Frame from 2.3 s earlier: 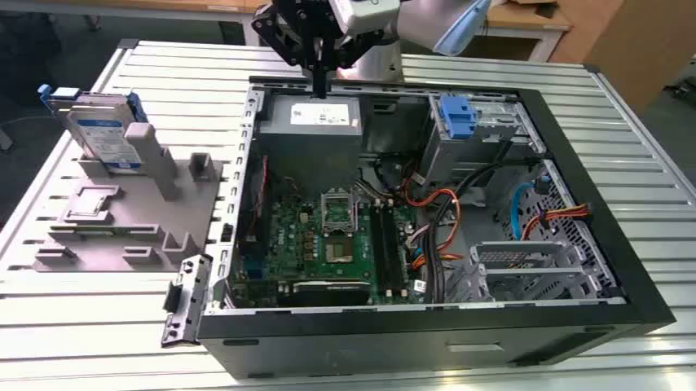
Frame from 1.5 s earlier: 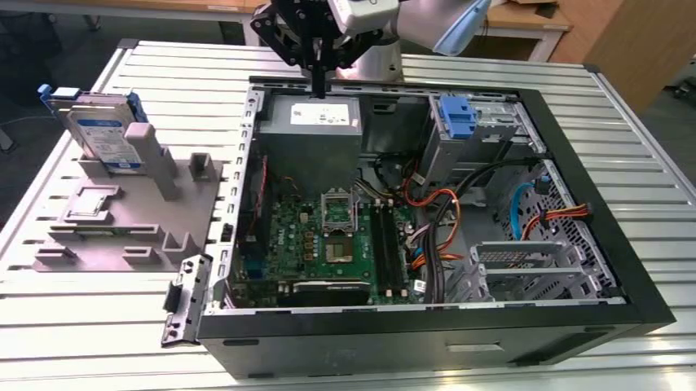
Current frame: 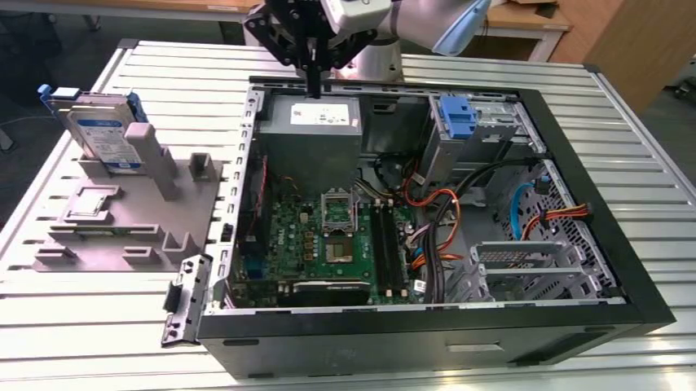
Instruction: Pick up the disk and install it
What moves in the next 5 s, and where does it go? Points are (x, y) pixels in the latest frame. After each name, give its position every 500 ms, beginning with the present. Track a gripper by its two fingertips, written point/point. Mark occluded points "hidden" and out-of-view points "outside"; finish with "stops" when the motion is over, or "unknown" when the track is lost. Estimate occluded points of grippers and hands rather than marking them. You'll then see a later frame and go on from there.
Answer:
gripper: (316, 94)/(316, 94) (314, 94)/(314, 94) (312, 94)/(312, 94) (310, 94)/(310, 94) (308, 94)/(308, 94) (307, 94)/(307, 94) (306, 94)/(306, 94) (304, 94)/(304, 94) (299, 94)/(298, 94) stops

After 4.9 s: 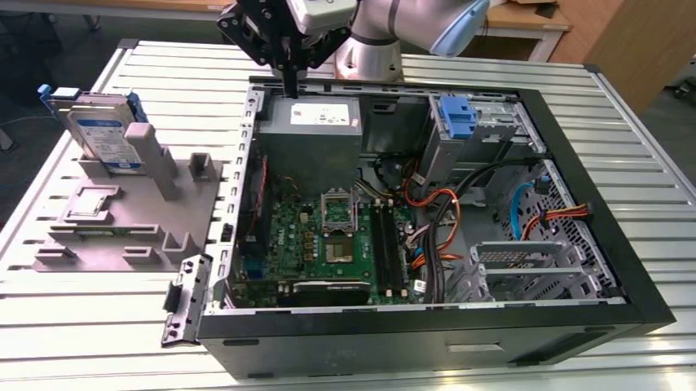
gripper: (295, 94)/(294, 94) (293, 94)/(293, 94) (291, 94)/(291, 94) (288, 94)/(288, 94) (286, 94)/(286, 94) (284, 94)/(284, 94) (282, 94)/(282, 94) (280, 94)/(280, 94) stops

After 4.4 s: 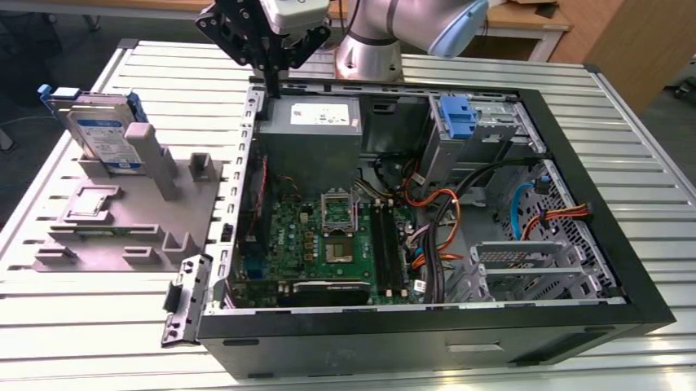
gripper: (278, 94)/(278, 94) (276, 94)/(276, 94) (275, 94)/(274, 94) (273, 94)/(273, 94) (272, 94)/(272, 94) (270, 94)/(270, 94) (269, 94)/(269, 94) (267, 94)/(267, 94) stops

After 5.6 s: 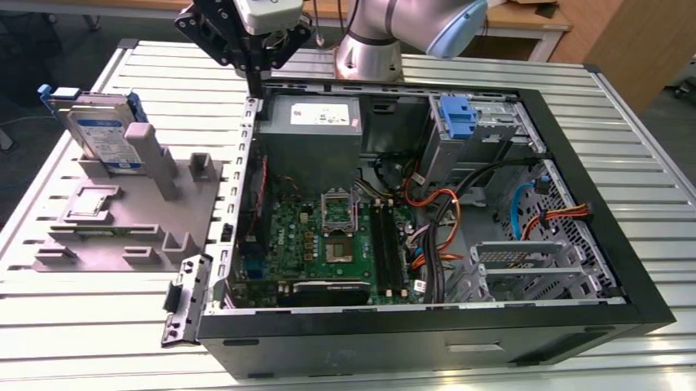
gripper: (261, 94)/(261, 94) (260, 94)/(260, 94) (259, 94)/(258, 94) (257, 94)/(257, 94) (256, 94)/(256, 94) (255, 94)/(255, 94) (254, 94)/(254, 94) (252, 94)/(252, 94) stops

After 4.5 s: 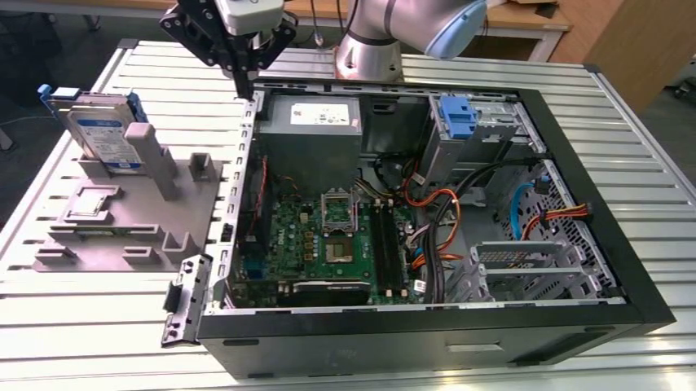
gripper: (250, 94)/(250, 94) (247, 94)/(247, 94) (244, 95)/(243, 95) (240, 95)/(240, 95) (237, 95)/(237, 95) (233, 95)/(232, 95) (229, 95)/(229, 95) (225, 95)/(225, 95) (221, 95)/(221, 95) (218, 95)/(217, 95) (214, 96)/(214, 96)

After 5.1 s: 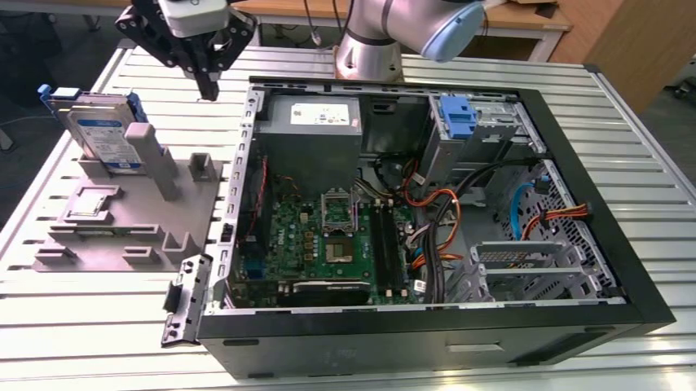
gripper: (214, 96)/(214, 96) (212, 96)/(212, 96) (209, 96)/(209, 96) (207, 96)/(207, 96) (205, 96)/(204, 96) (202, 96)/(202, 96) (200, 97)/(200, 97) (197, 97)/(197, 97) (195, 97)/(195, 97) stops

